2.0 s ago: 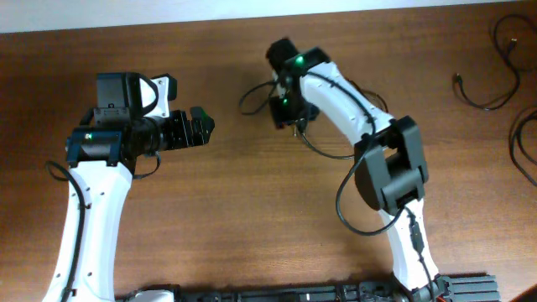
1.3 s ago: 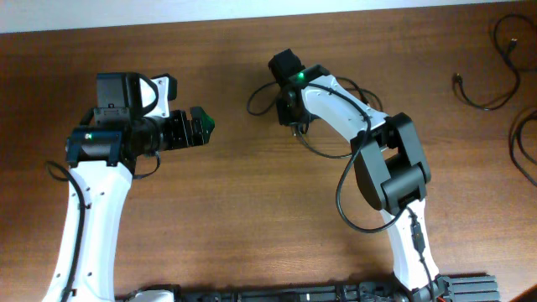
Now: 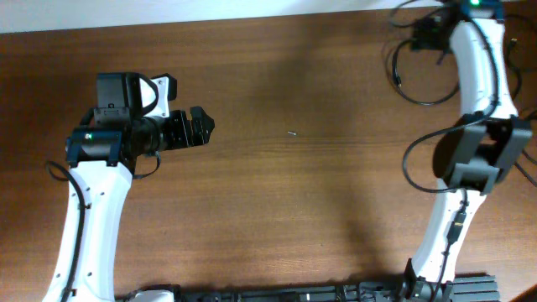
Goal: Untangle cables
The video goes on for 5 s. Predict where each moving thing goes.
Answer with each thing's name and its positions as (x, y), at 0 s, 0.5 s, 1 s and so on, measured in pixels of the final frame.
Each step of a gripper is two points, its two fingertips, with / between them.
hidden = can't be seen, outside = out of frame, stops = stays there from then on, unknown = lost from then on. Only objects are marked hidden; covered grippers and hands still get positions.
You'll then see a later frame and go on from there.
robot's right gripper: (422, 44)/(463, 46) (456, 99)/(479, 104) (497, 71)/(497, 71) (510, 1)/outside outside (436, 12)/(490, 4) (444, 66)/(519, 39) (462, 122)/outside outside (466, 229)/outside (373, 162)/(416, 150)

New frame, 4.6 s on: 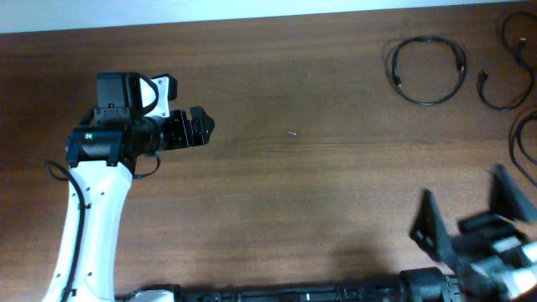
robot's left gripper: (175, 130)/(213, 123) (175, 130)/(213, 123) (175, 130)/(213, 123) (175, 130)/(213, 123) (128, 169)/(185, 184) (129, 257)/(187, 277) (131, 228)/(187, 243) (149, 176)/(198, 186) (159, 169)/(205, 182) (151, 175)/(197, 180) (146, 177)/(192, 178)
robot's right gripper: (430, 187)/(496, 164) (371, 163)/(414, 152) (366, 169)/(408, 159) stops

